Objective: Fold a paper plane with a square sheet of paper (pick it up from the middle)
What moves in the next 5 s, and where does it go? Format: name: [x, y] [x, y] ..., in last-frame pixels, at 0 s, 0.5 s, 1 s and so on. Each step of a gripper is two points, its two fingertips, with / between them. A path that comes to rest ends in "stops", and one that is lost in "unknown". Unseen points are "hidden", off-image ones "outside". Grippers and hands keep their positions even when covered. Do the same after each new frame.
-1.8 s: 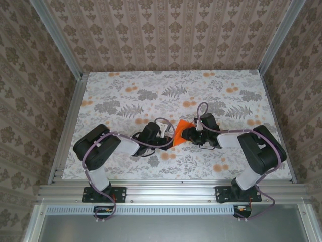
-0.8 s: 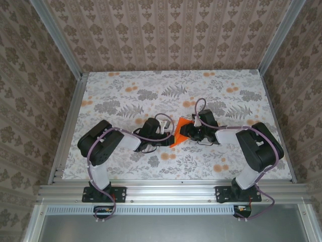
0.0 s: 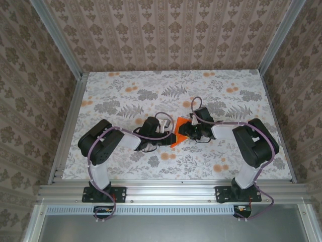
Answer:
robot's left gripper: [175, 140]/[177, 140] [169, 139]/[173, 139] [169, 136]/[171, 136] [170, 136]/[172, 136] [172, 141]/[174, 140] [173, 144]/[174, 144] [174, 145]/[174, 145] [173, 146]/[174, 146] [167, 144]/[169, 144] [170, 143]/[171, 142] [173, 142]/[174, 142]

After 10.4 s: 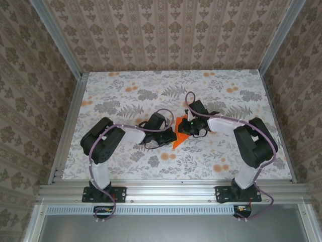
robot's right gripper: [179, 131]/[180, 131] [178, 134]/[179, 134] [180, 131]/[180, 132] [183, 126]/[184, 126] [187, 120]/[187, 120] [198, 109]/[199, 109] [186, 119]/[188, 120] [182, 129]/[182, 130] stops

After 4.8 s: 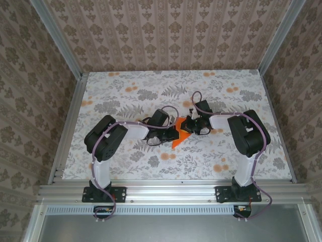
orange paper: [182, 130] [182, 130] [182, 130] [182, 130] [182, 130] [182, 130] [182, 130] [184, 129] [189, 124] [186, 120] [178, 122]
robot's left gripper: [179, 139]/[179, 139] [175, 144]/[175, 144] [173, 147]/[173, 147] [169, 153]/[169, 153] [167, 140]/[172, 139] [167, 138]/[173, 137] [169, 138]/[172, 137] [169, 138]/[172, 137] [140, 125]/[150, 121] [107, 126]/[120, 117] [106, 128]/[121, 119]
robot's right gripper: [181, 130]/[181, 130] [180, 130]/[181, 130] [180, 130]/[181, 130] [180, 130]/[181, 130] [181, 120]/[187, 123] [184, 125]/[190, 128] [181, 128]/[184, 130] [178, 130]/[178, 130] [184, 121]/[184, 121] [185, 119]/[185, 119] [175, 129]/[176, 128]

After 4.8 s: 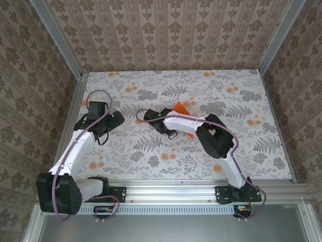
orange paper: [182, 118] [173, 128] [172, 129] [172, 129] [172, 128] [170, 128] stops
robot's left gripper: [106, 128]/[119, 119] [106, 128]/[121, 119] [111, 129]/[125, 120] [118, 130]/[132, 121] [122, 132]/[136, 124] [128, 133]/[143, 125] [136, 138]/[150, 131] [142, 138]/[155, 131] [152, 138]/[160, 134] [162, 140]/[167, 137] [166, 139]/[168, 137]
robot's right gripper: [178, 123]/[178, 123] [172, 132]/[175, 129] [170, 123]/[178, 121] [182, 133]/[189, 131] [185, 135]/[188, 134] [180, 137]/[183, 137] [172, 138]/[177, 139] [171, 134]/[175, 134] [174, 137]/[177, 137] stops

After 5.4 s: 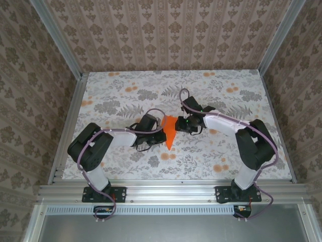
robot's left gripper: [165, 139]/[165, 138] [162, 139]/[162, 139] [162, 139]/[162, 139] [160, 141]/[163, 141] [160, 144]/[163, 144] [160, 144]/[160, 144] [159, 144]/[159, 144] [159, 144]/[159, 144] [159, 144]/[159, 144] [158, 143]/[159, 144] [152, 138]/[161, 141]
robot's right gripper: [177, 129]/[180, 130] [172, 132]/[173, 132] [169, 137]/[169, 137] [169, 137]/[170, 138] [169, 137]/[170, 138] [169, 137]/[170, 137] [170, 124]/[177, 129] [164, 125]/[171, 132] [163, 130]/[168, 133] [168, 133]/[169, 133] [169, 132]/[169, 132]

